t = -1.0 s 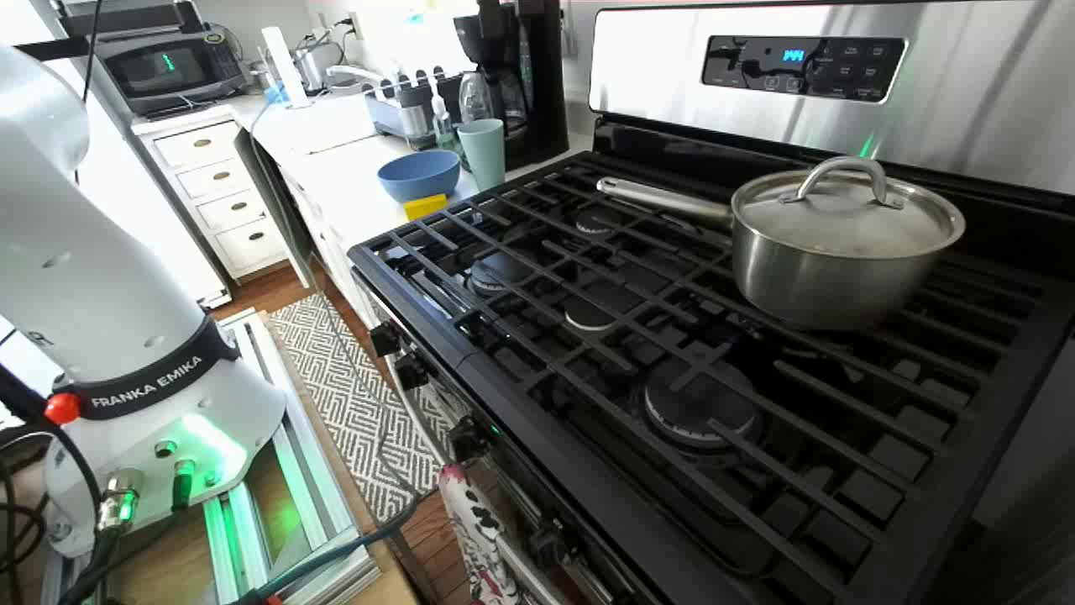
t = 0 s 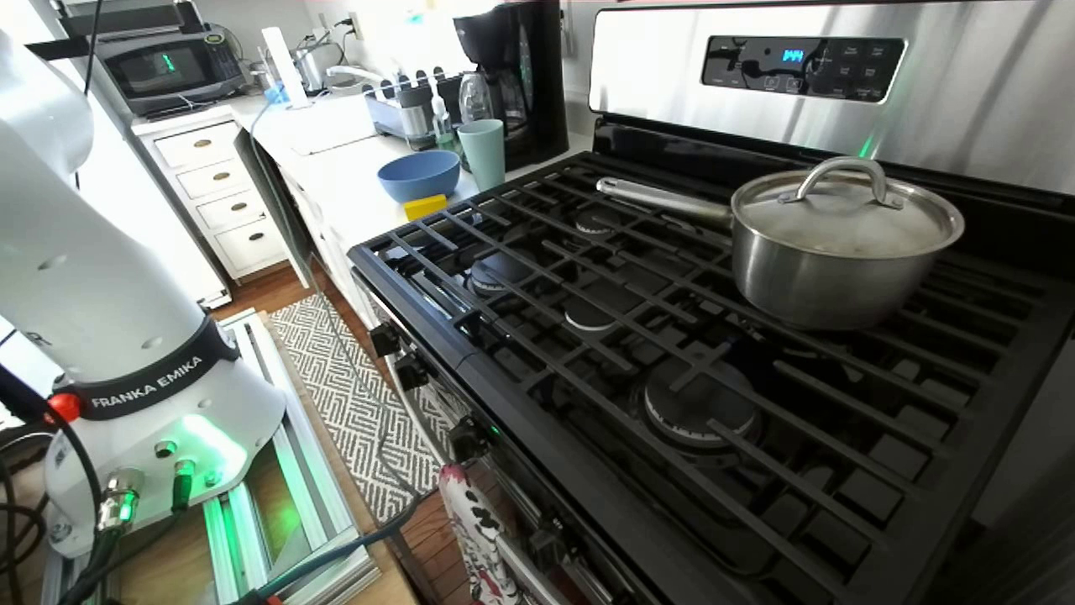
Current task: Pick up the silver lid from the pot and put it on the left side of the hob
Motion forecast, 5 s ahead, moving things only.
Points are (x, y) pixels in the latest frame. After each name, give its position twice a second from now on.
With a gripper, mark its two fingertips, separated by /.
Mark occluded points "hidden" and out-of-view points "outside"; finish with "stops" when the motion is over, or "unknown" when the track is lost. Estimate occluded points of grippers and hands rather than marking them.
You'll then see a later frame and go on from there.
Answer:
silver pot lid: (847, 208) (847, 208) (847, 208) (847, 208) (847, 208) (849, 207) (807, 194) (700, 162) (607, 136) (604, 146) (607, 154)
gripper: outside (777, 9)/(731, 14) (863, 66)/(801, 58) (896, 156)/(838, 123) (882, 192)/(835, 159) (852, 198)/(834, 183) (847, 186)/(841, 182) (739, 135)/(734, 133) (605, 124)/(600, 123) (608, 138)/(602, 138) (611, 144)/(605, 144)

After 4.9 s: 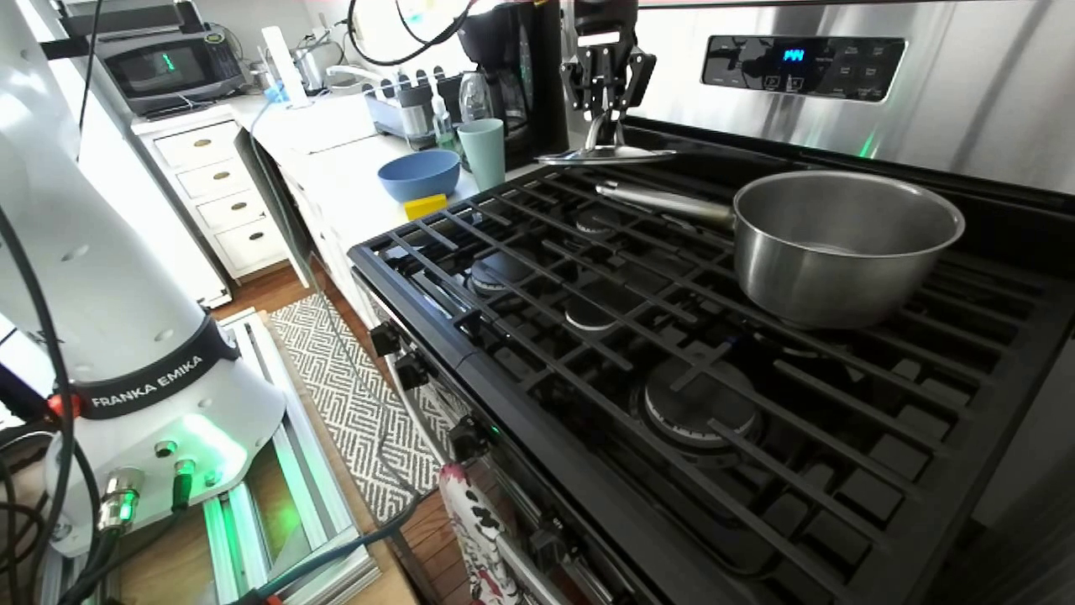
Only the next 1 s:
silver pot lid: (606, 151) (614, 173) (611, 186)
gripper: (609, 142)/(604, 142) (620, 164)/(615, 164) (612, 177)/(606, 176)

